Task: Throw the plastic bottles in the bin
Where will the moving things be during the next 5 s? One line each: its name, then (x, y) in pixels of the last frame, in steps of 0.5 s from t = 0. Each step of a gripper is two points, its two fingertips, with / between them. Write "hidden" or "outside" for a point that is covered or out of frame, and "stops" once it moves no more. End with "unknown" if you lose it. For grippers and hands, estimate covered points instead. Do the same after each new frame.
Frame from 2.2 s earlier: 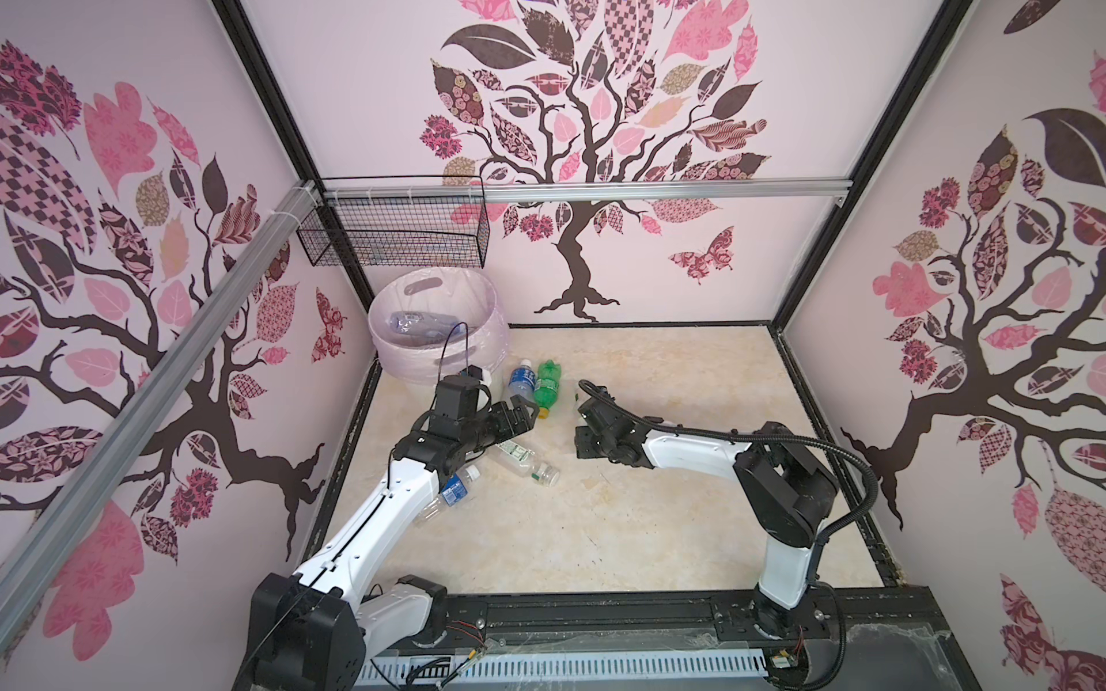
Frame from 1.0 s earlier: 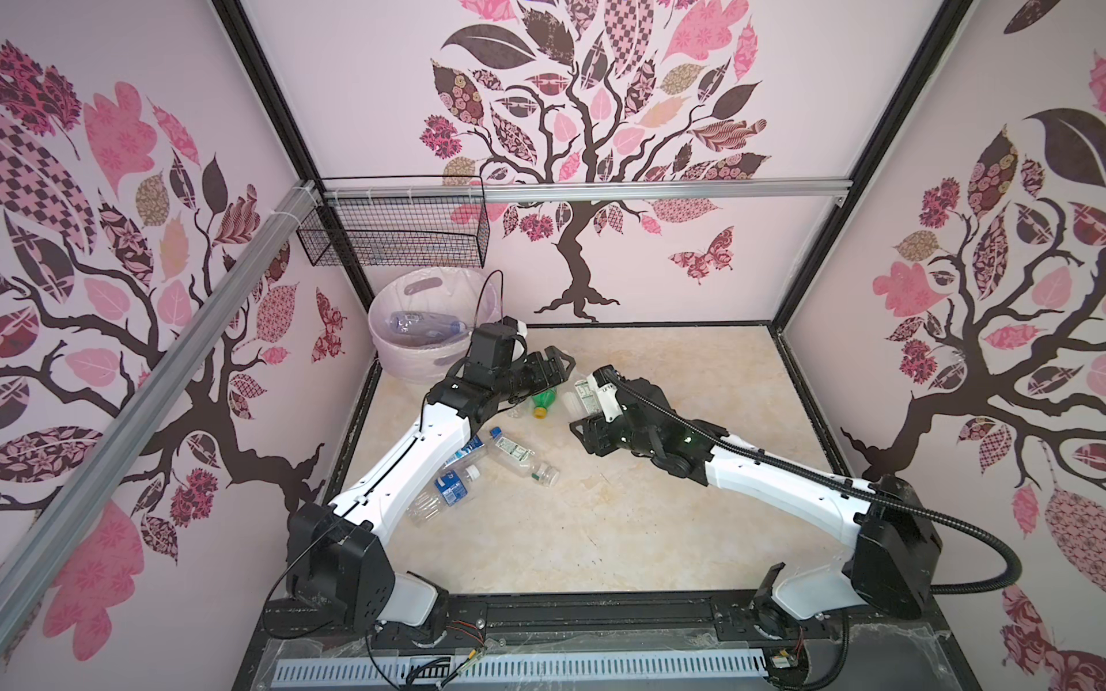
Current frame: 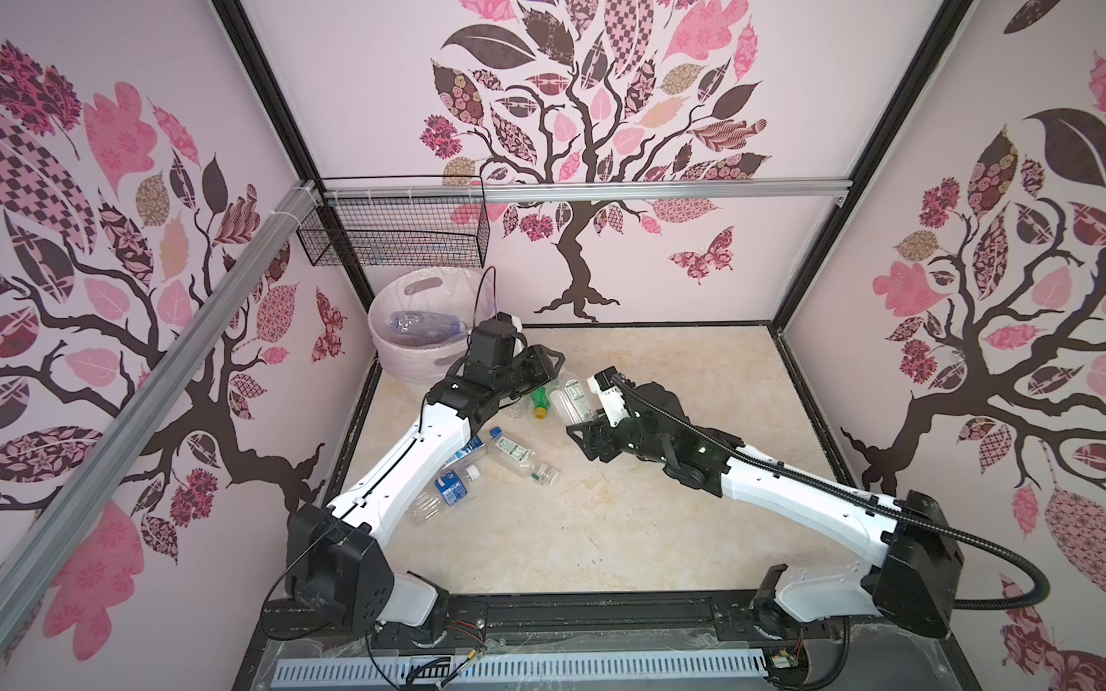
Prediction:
clear bottle with white label: (570, 399) (565, 396) (519, 356) (473, 317) (429, 280) (437, 328) (437, 328) hidden (437, 328) stops
robot's left gripper: (548, 366)/(561, 358) (542, 361)/(556, 353) (522, 346)/(535, 337) (479, 298)/(492, 287) (374, 250)/(385, 234) (401, 304)/(418, 267) (431, 288)/(456, 257) (490, 333)/(525, 315) (484, 384)/(523, 368) (474, 401)/(515, 385) (474, 401)/(515, 385)
robot's right gripper: (567, 430)/(591, 416) (564, 432)/(594, 413) (563, 428)/(597, 407) (551, 387)/(588, 366) (527, 351)/(565, 330) (528, 376)/(563, 357) (532, 395)/(567, 377) (554, 460)/(587, 442) (539, 481)/(566, 465) (529, 487)/(551, 473) (530, 488)/(547, 478)

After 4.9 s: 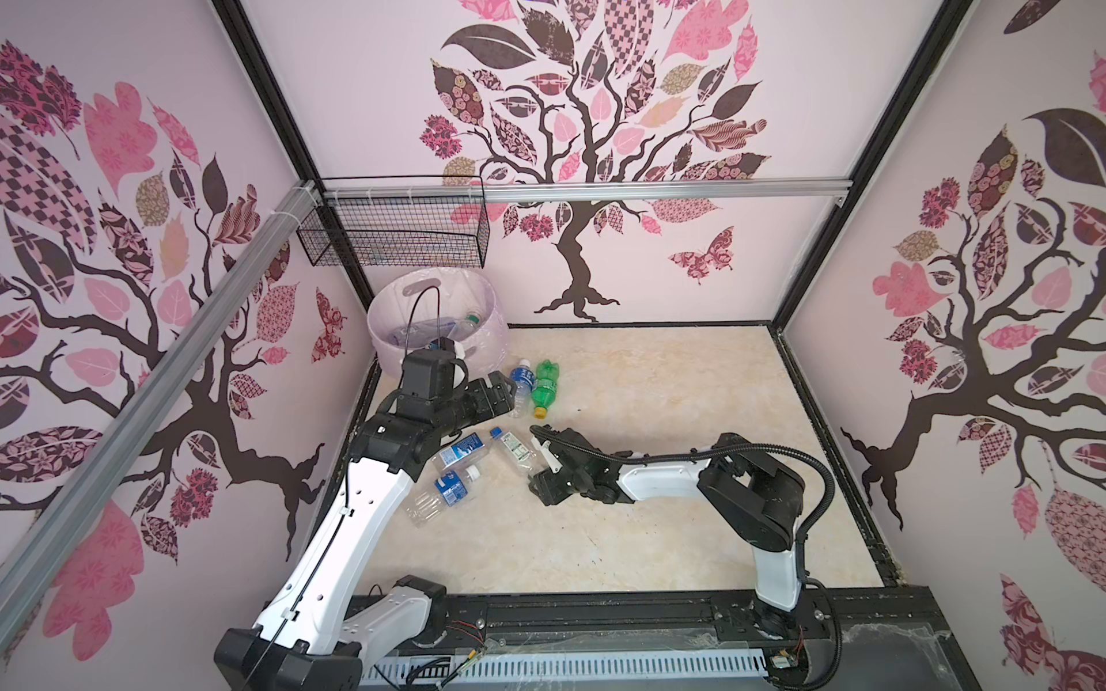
clear bottle with green cap: (520, 454) (522, 453) (526, 444) (530, 414) (528, 390) stops
robot's left gripper: (474, 401)/(515, 385) (473, 401)/(513, 385) (471, 404)/(512, 388) (478, 405)/(517, 389) (492, 393)/(527, 372) (501, 373)/(521, 359) stops
robot's right gripper: (529, 489)/(548, 477) (533, 487)/(547, 479) (539, 485)/(552, 476) (541, 450)/(555, 442) (535, 429)/(549, 421) (530, 422)/(543, 415) (527, 421)/(546, 411) (526, 418)/(547, 407) (521, 424)/(540, 414) stops

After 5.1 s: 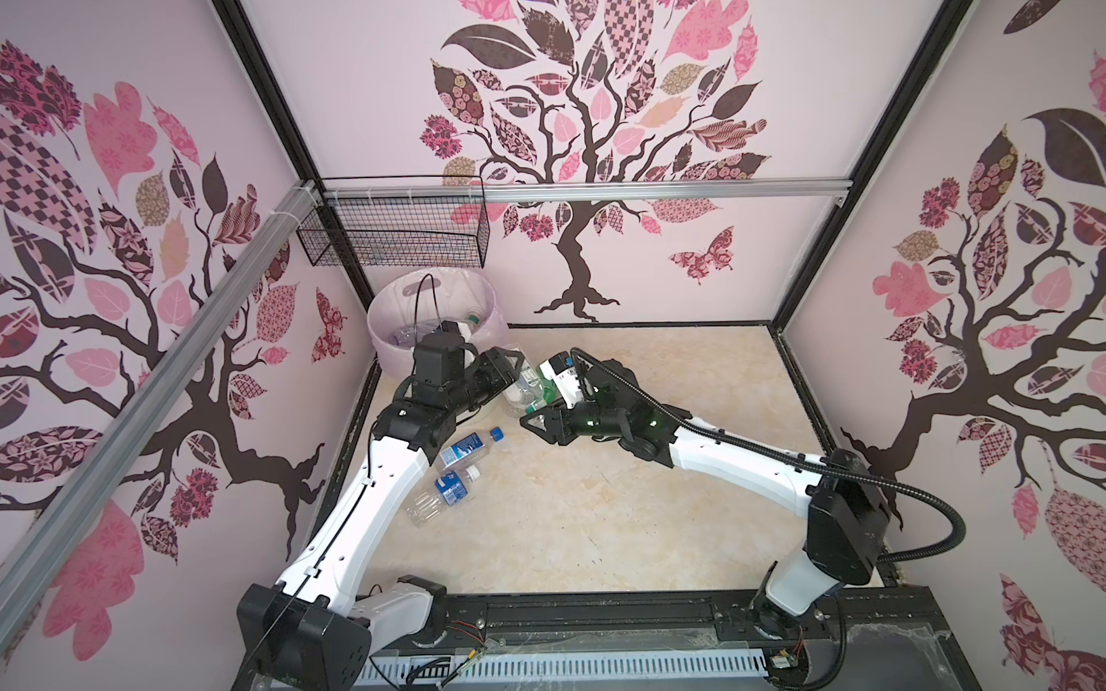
clear bottle with green cap: (524, 385) (518, 387) (489, 354) (439, 278) (445, 302) (448, 311) stops
robot's left gripper: (503, 371)/(521, 357) (499, 372)/(516, 360) (459, 332)/(475, 317) (397, 261)/(413, 242) (401, 284)/(420, 244) (403, 282)/(427, 243) (458, 357)/(494, 331) (448, 440)/(488, 417) (420, 483)/(457, 452) (427, 495)/(465, 466) (434, 493)/(471, 465)
robot's right gripper: (520, 423)/(531, 416) (518, 423)/(537, 412) (521, 398)/(553, 379) (520, 383)/(553, 362) (526, 389)/(559, 368) (527, 396)/(560, 377) (538, 408)/(571, 389) (552, 423)/(586, 402) (559, 441)/(592, 419) stops

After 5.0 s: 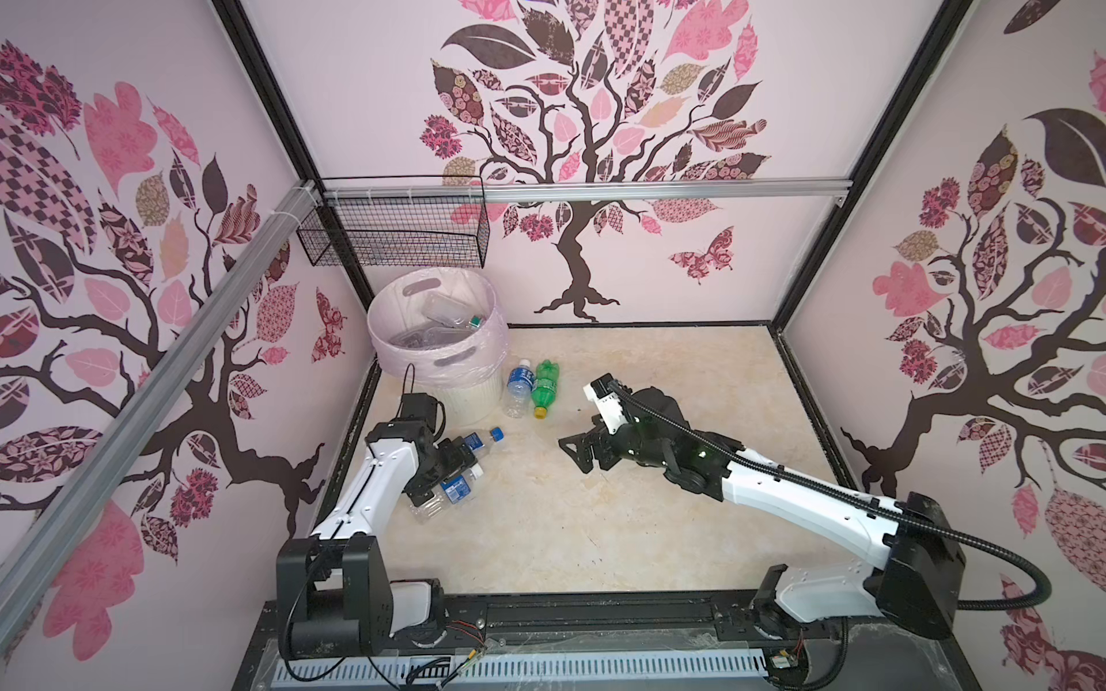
blue-label bottle with white cap: (448, 492) (461, 488) (474, 478) (486, 468) (486, 467) (485, 466) (484, 467) (482, 470) (486, 476) (494, 476) (484, 413)
robot's left gripper: (434, 493)/(471, 465) (449, 490)/(487, 465) (468, 484)/(504, 460) (477, 478)/(513, 454) (481, 471)/(507, 435) (473, 491)/(487, 452) (470, 491)/(479, 455) (471, 493)/(476, 462) (475, 491)/(482, 467) (485, 491)/(496, 469) (477, 417)/(492, 399)

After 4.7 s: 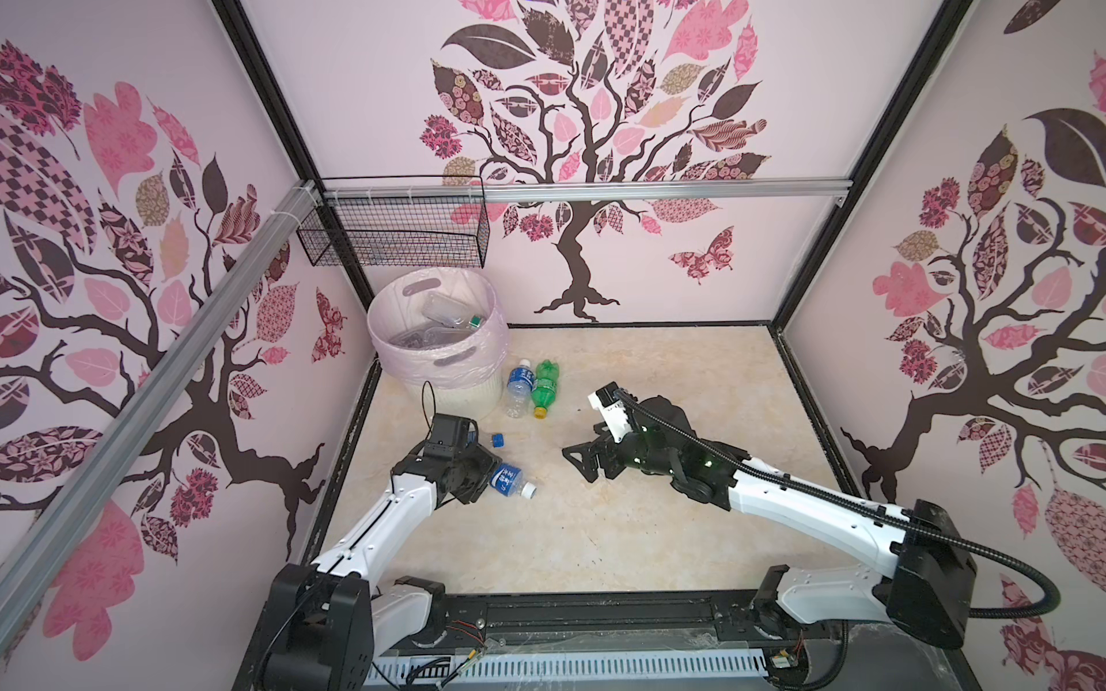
blue-label bottle with white cap: (498, 475) (475, 371) (443, 311) (422, 274) (442, 318) stops
robot's left gripper: (486, 482)/(500, 461) (456, 373)/(471, 354) (411, 286)/(422, 263) (401, 286)/(404, 251) (402, 291)/(404, 244) (453, 330)/(473, 292) (469, 411)/(491, 375) (455, 459)/(462, 417) (457, 461)/(457, 420) (461, 472)/(458, 435) (466, 465)/(464, 435)
robot's right gripper: (563, 453)/(593, 430) (554, 418)/(586, 392) (551, 401)/(584, 375) (551, 401)/(584, 376) (551, 409)/(584, 385) (553, 414)/(586, 391) (550, 425)/(585, 397) (540, 444)/(575, 413) (527, 453)/(561, 424) (529, 459)/(563, 431) (531, 461)/(564, 434)

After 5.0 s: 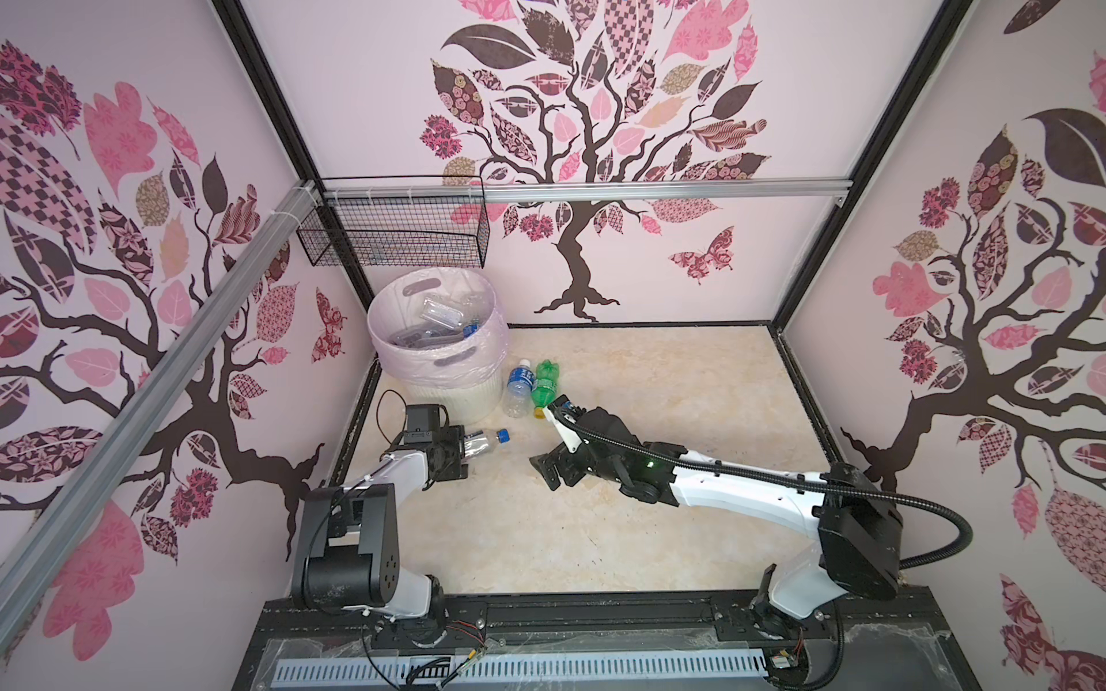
clear bottle with blue cap: (473, 444) (496, 455) (513, 459) (510, 432) (507, 405) (458, 336) (403, 271) hidden hidden (432, 332) (432, 332)
robot's left gripper: (466, 465)/(464, 435) (495, 474)/(497, 446) (513, 477)/(518, 455) (513, 471)/(521, 449) (504, 416)/(517, 398) (447, 337)/(461, 315) (391, 274)/(395, 246) (428, 304)/(430, 257) (441, 297)/(450, 251) (514, 379)/(543, 349) (508, 436)/(540, 411)
robot's right gripper: (531, 461)/(564, 434) (539, 467)/(572, 439) (544, 462)/(579, 436) (546, 463)/(581, 437) (547, 452)/(583, 425) (541, 407)/(582, 378) (536, 390)/(578, 360) (537, 410)/(576, 382) (543, 411)/(583, 385) (576, 386)/(614, 384) (549, 409)/(579, 414)

